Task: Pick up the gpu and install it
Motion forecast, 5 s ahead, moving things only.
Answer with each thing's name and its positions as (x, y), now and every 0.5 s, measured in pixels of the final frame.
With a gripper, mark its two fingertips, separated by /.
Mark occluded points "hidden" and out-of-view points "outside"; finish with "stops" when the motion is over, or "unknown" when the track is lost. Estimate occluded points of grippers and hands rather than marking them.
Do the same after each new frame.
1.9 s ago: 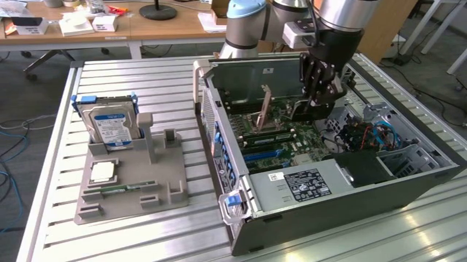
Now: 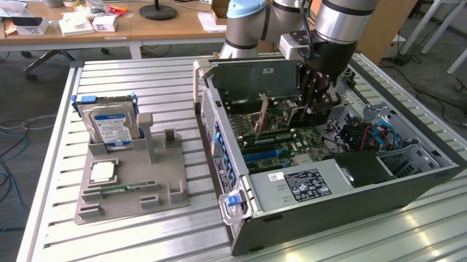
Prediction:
graphics card with metal bracket: (292, 117) (291, 118) (289, 118) (287, 119) (287, 121) (286, 122) (286, 123) (285, 125) (285, 126) stops
gripper: (302, 114)/(305, 120) (301, 114)/(304, 120) (298, 115)/(301, 120) (298, 115)/(301, 120) (297, 116)/(300, 122) (296, 119)/(299, 124) (295, 120)/(299, 125) (295, 121)/(298, 126) (294, 123)/(297, 128) stops

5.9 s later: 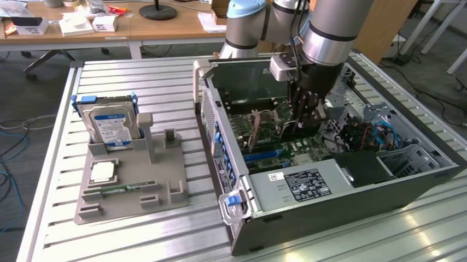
graphics card with metal bracket: (283, 130) (283, 131) (283, 132) (282, 132) (280, 132) (279, 132) (278, 134) (277, 135) (277, 135) stops
gripper: (293, 127)/(297, 133) (293, 129)/(296, 134) (293, 129)/(296, 134) (292, 129)/(295, 134) (288, 129)/(291, 135) (288, 129)/(291, 135) (287, 131)/(290, 137) (287, 133)/(290, 138) stops

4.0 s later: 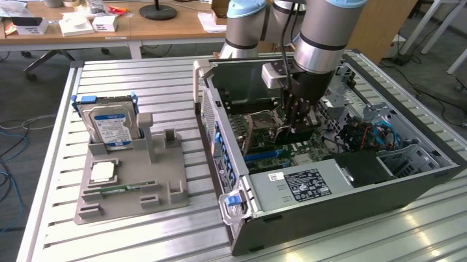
graphics card with metal bracket: (277, 135) (275, 136) (274, 136) (272, 136) (270, 137) stops
gripper: (287, 133)/(290, 138) (286, 133)/(289, 138) (283, 133)/(286, 139) (281, 134)/(284, 139) (279, 134)/(282, 140) stops

